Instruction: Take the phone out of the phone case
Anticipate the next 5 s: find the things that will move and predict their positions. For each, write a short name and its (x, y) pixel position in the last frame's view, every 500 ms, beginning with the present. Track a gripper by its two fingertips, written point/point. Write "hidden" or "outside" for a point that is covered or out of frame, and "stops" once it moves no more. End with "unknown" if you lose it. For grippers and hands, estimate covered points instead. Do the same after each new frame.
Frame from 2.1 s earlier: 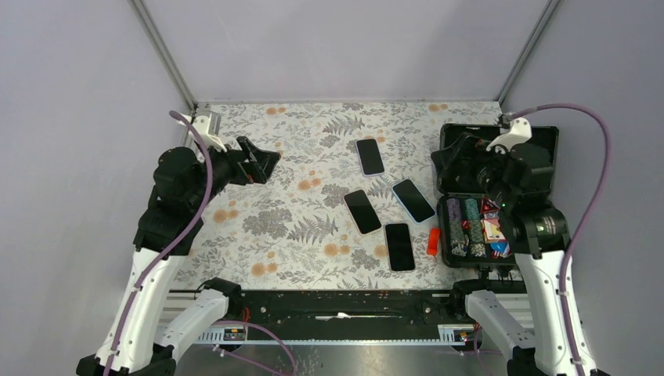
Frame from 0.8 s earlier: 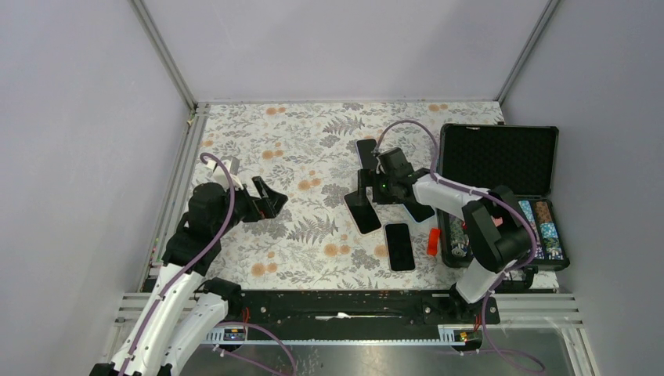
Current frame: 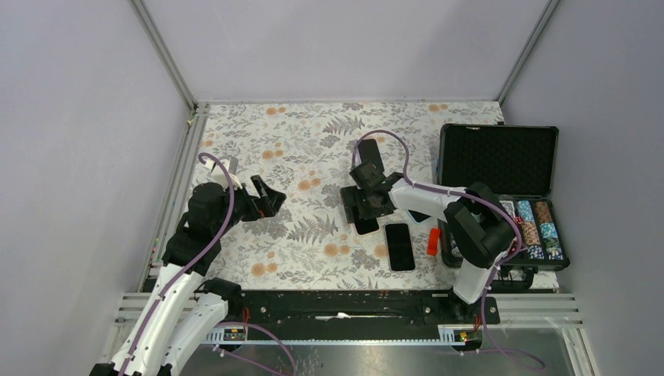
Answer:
black-screen phone with teal back: (361, 211) (361, 211) (360, 212) (351, 218) (342, 225) (335, 223) (329, 196) (321, 169) (323, 166) (323, 168) (325, 172)
beige phone case: (361, 211) (361, 211) (360, 212) (351, 219) (342, 226) (335, 224) (329, 196) (321, 169) (323, 166) (323, 168) (325, 173)
robot's left gripper: (258, 198)/(284, 194) (257, 198)/(283, 194) (263, 201)/(288, 195) (302, 224)/(321, 212) (323, 223)/(335, 217) (332, 219)/(334, 218) (328, 188)/(330, 187) (318, 154)/(319, 153) (323, 148)/(323, 147) (324, 152)/(324, 151) (325, 157)/(324, 157)
robot's right gripper: (350, 221)/(376, 215) (355, 223)/(379, 218) (353, 223)/(375, 219) (331, 230)/(351, 232) (327, 236)/(344, 238) (328, 236)/(346, 238) (338, 221)/(356, 219) (345, 214)/(355, 207) (343, 211)/(345, 203) (335, 198)/(335, 196) (337, 208)/(337, 207)

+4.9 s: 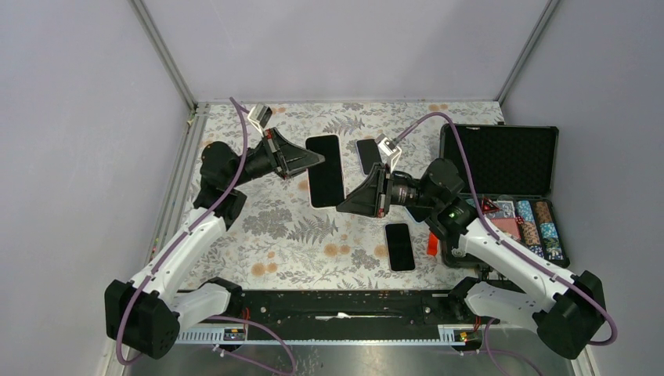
robot's right gripper: (336, 206)/(336, 205) (338, 214)/(338, 213) (337, 215)/(337, 215) (338, 218)/(339, 197) (336, 195)/(336, 191) (336, 199)/(336, 196) (335, 200)/(335, 200) (342, 216)/(338, 193) (334, 192)/(332, 187) (334, 194)/(334, 194) (338, 200)/(338, 198)

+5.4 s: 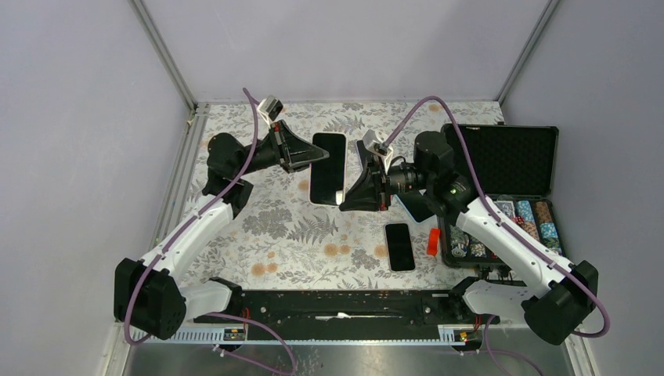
black-screen phone with teal back: (328, 168) (328, 163) (321, 150) (316, 141) (316, 142) (317, 145) (319, 150) (321, 152) (322, 152) (320, 149) (317, 143)
beige phone case: (328, 168) (328, 164) (321, 151) (316, 142) (316, 143) (317, 146) (319, 151) (321, 153) (322, 153) (320, 150) (317, 145)
robot's left gripper: (329, 153)/(328, 151) (329, 149)/(329, 147) (315, 136)/(315, 133) (310, 130)/(310, 128) (311, 131)/(311, 129) (313, 136)/(313, 134) (314, 140)/(314, 137) (317, 142)/(316, 139) (318, 142)/(317, 139) (317, 140)/(316, 137) (312, 131)/(311, 129)
robot's right gripper: (340, 205)/(340, 204) (338, 201)/(338, 199) (320, 203)/(329, 187) (314, 176)/(320, 168) (316, 172)/(318, 168) (314, 175)/(316, 172) (315, 181)/(318, 177) (321, 194)/(335, 181) (342, 178)/(353, 167) (342, 172)/(344, 170) (341, 167)/(341, 168)

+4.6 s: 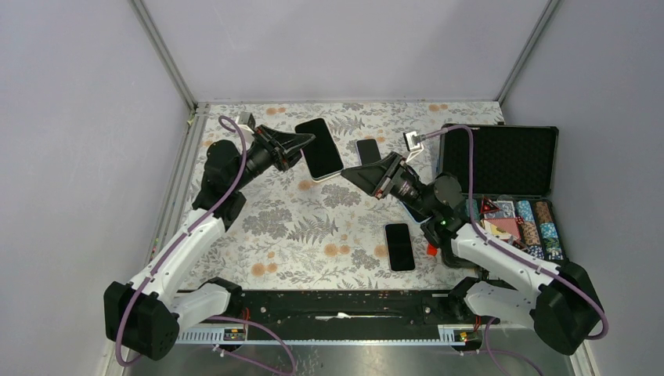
black-screen phone with teal back: (320, 149) (315, 141) (322, 146) (325, 147) (326, 148) (326, 151) (325, 151) (324, 150) (324, 149) (323, 156) (328, 169)
beige phone case: (320, 150) (315, 142) (322, 147) (325, 148) (326, 149) (326, 152) (325, 152) (324, 151) (324, 150) (323, 157) (329, 171)
robot's left gripper: (315, 138)/(315, 136) (312, 131)/(311, 129) (318, 135)/(317, 133) (321, 135)/(320, 133) (322, 140)/(322, 137) (322, 139)/(321, 137) (320, 140)/(320, 138) (320, 139)/(319, 137) (320, 138)/(320, 136) (332, 157)/(332, 151) (307, 172)/(321, 165)
robot's right gripper: (342, 170)/(343, 169) (340, 167)/(340, 168) (351, 172)/(351, 172) (356, 181)/(363, 179) (338, 187)/(344, 185) (340, 182)/(342, 177) (338, 177)/(338, 174) (339, 176)/(339, 173) (335, 170)/(335, 169) (330, 172)/(330, 173) (334, 183)/(335, 184)

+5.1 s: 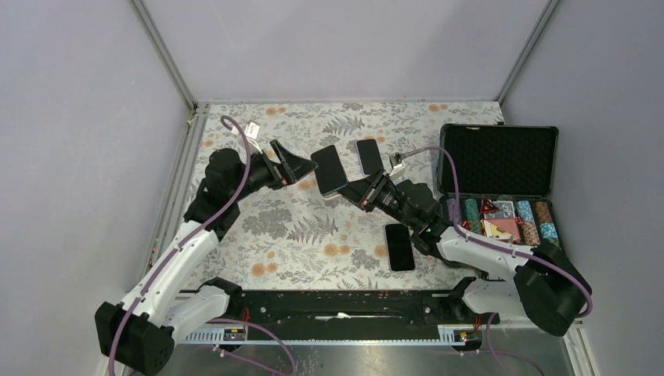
black-screen phone with teal back: (329, 170) (331, 177) (333, 190) (336, 202) (340, 207) (343, 208) (331, 193) (310, 168) (280, 159) (279, 163) (283, 164)
beige phone case: (330, 172) (331, 180) (334, 194) (337, 206) (340, 210) (342, 212) (341, 201) (338, 183) (312, 162) (307, 163) (307, 166)
robot's left gripper: (300, 170)/(317, 164) (283, 172)/(309, 171) (317, 192)/(336, 207) (327, 204)/(332, 209) (330, 204)/(335, 208) (330, 203)/(331, 204) (330, 201)/(331, 203) (301, 178)/(304, 179) (267, 170)/(269, 171) (268, 174)/(271, 174) (279, 176)/(282, 177)
robot's right gripper: (335, 185)/(336, 186) (336, 189)/(336, 190) (335, 199)/(336, 200) (335, 206)/(336, 207) (337, 207)/(338, 208) (341, 210)/(342, 211) (341, 211)/(342, 212) (347, 198)/(348, 199) (315, 172)/(317, 173) (306, 164)/(320, 174) (324, 161)/(346, 170)

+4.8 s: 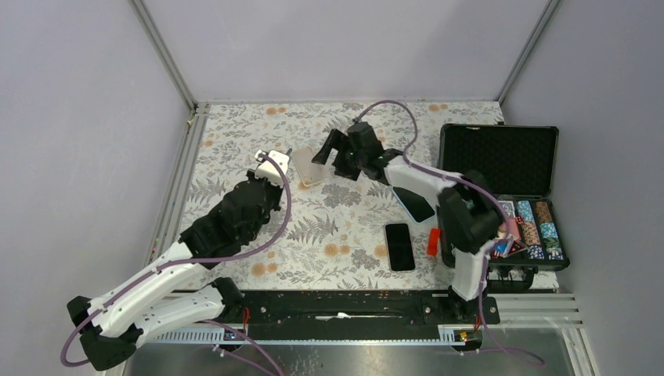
black phone in dark case: (399, 246) (399, 246) (399, 246) (399, 246) (399, 246) (399, 246) (399, 246) (394, 248) (388, 249) stops
robot's left gripper: (275, 175)/(278, 176) (282, 176)/(284, 178) (283, 175)/(284, 177) (285, 178)/(287, 182) (284, 181)/(291, 194) (281, 158)/(308, 174) (284, 172)/(312, 175) (286, 181)/(311, 183) (307, 205)/(329, 212) (289, 209)/(314, 210) (288, 209)/(312, 207)
robot's right gripper: (314, 161)/(335, 172) (350, 178)/(374, 185) (369, 175)/(393, 183) (381, 171)/(404, 181) (387, 177)/(412, 185) (391, 201)/(417, 208) (390, 231)/(416, 236) (388, 237)/(414, 242) (372, 243)/(399, 244) (370, 253)/(398, 248) (375, 260)/(401, 257)

